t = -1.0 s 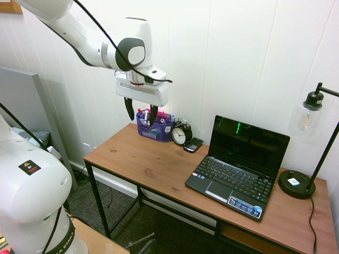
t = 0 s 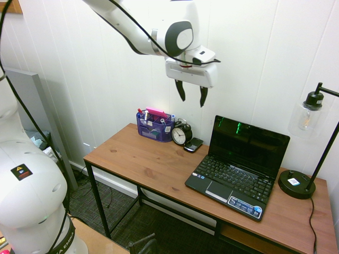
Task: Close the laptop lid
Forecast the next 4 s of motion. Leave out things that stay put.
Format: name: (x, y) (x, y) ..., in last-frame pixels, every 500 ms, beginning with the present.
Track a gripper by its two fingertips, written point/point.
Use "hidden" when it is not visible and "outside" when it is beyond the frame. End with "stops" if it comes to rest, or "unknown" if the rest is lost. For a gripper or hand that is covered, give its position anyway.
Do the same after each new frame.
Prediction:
black laptop: (239, 167) (239, 167) (239, 167) (239, 167) (239, 167) (238, 169) (235, 175) (231, 184) (231, 186)
gripper: (205, 105)/(188, 100) (242, 108)/(225, 101) (254, 121)/(238, 113) (256, 127)/(240, 118) (253, 128)/(244, 123) (251, 130)/(247, 128) (246, 146)/(246, 146) (240, 163)/(240, 163) (229, 181)/(229, 181)

